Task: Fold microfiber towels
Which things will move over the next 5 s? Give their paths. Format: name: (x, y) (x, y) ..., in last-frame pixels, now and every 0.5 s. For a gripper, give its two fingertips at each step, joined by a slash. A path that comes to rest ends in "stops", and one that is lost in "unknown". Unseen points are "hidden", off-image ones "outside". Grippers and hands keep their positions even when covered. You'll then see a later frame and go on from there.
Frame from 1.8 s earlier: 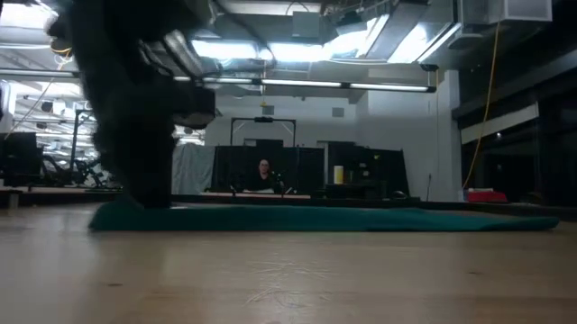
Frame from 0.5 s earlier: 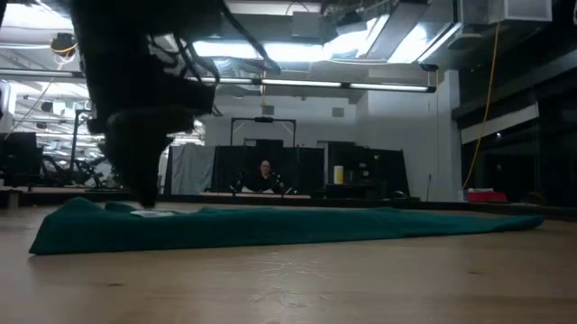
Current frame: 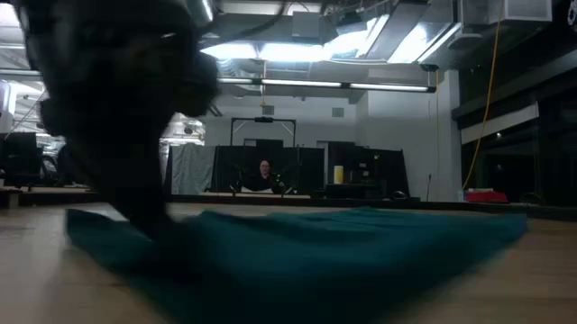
teal microfiber towel: (302, 252) (397, 257) (397, 257) (394, 257) (369, 247) (353, 239) (353, 239) (353, 239) (347, 241) (334, 243) (334, 243)
robot's left gripper: (162, 238)/(162, 238) (440, 96)/(440, 96) (370, 171)/(370, 171) (370, 217)/(370, 217) (306, 224)/(306, 224) (281, 91)/(281, 91) (173, 116)/(173, 116) (215, 172)/(215, 172) (170, 257)/(170, 257) (165, 183)/(164, 183) (117, 224)/(86, 236)
robot's right gripper: outside outside outside outside outside outside outside outside outside outside outside/(559, 210)

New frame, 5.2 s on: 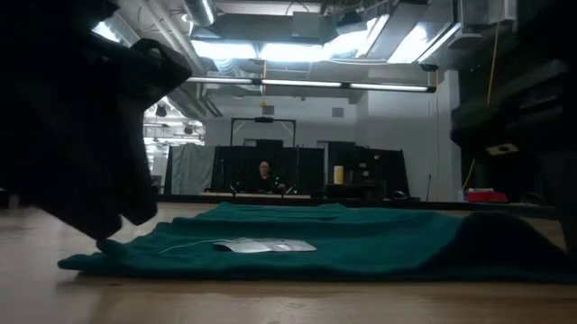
teal microfiber towel: (334, 243) (317, 244) (301, 245) (295, 245) (293, 245) (302, 224) (327, 170) (346, 130) (338, 150) (331, 171) (324, 191)
robot's left gripper: (139, 222)/(108, 234) (83, 247)/(37, 262) outside (31, 222)/outside (68, 276)/(16, 295) (77, 306)/outside (120, 243)/(120, 243) outside (242, 129)/(242, 129) (260, 143)/(260, 143) (257, 146)/(257, 146)
robot's right gripper: outside outside/(550, 267) outside/(520, 310) (550, 321)/(534, 315) (535, 315)/(531, 314) (534, 314)/(531, 313) (491, 238)/(491, 238) outside (426, 101)/(426, 101) (389, 102)/(389, 102) (373, 124)/(373, 124)

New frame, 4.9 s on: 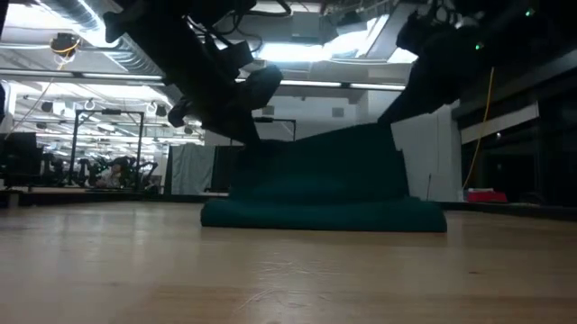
teal microfiber towel: (325, 187) (321, 205) (317, 212) (317, 212) (317, 212) (317, 212) (317, 211) (315, 211) (313, 210) (316, 206) (325, 197)
robot's left gripper: (258, 145)/(258, 145) (253, 142)/(257, 142) (239, 129)/(240, 129) (207, 164)/(204, 165) (227, 172)/(216, 171) (226, 201)/(213, 202) (230, 215)/(219, 217) (212, 227)/(198, 232) (204, 230)/(197, 234) (228, 190)/(228, 190) (250, 137)/(250, 137)
robot's right gripper: (379, 122)/(379, 122) (364, 137)/(364, 138) (404, 122)/(399, 130) (436, 142)/(424, 146) (442, 175)/(420, 184) (435, 193)/(418, 198) (427, 233)/(412, 232) (420, 238)/(410, 237) (416, 238)/(410, 237) (434, 225)/(434, 225) (426, 132)/(426, 132)

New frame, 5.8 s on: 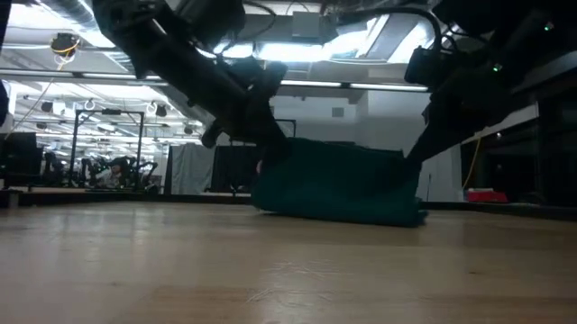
teal microfiber towel: (339, 183) (339, 189) (340, 194) (340, 199) (335, 201) (328, 203) stops
robot's left gripper: (285, 145)/(287, 144) (297, 115)/(300, 112) (296, 138)/(296, 138) (302, 150)/(302, 150) (305, 184)/(305, 184) (294, 210)/(294, 210) (304, 147)/(304, 147) (272, 40)/(272, 40) (215, 70)/(215, 70) (178, 89)/(177, 88) (182, 95)/(182, 95)
robot's right gripper: (406, 166)/(406, 166) (415, 177)/(415, 177) (387, 123)/(388, 125) (390, 117)/(392, 119) (387, 115)/(388, 115) (371, 114)/(372, 115) (366, 83)/(367, 86) (422, 1)/(422, 2) (480, 45)/(477, 47) (478, 81)/(476, 83) (470, 98)/(468, 99)

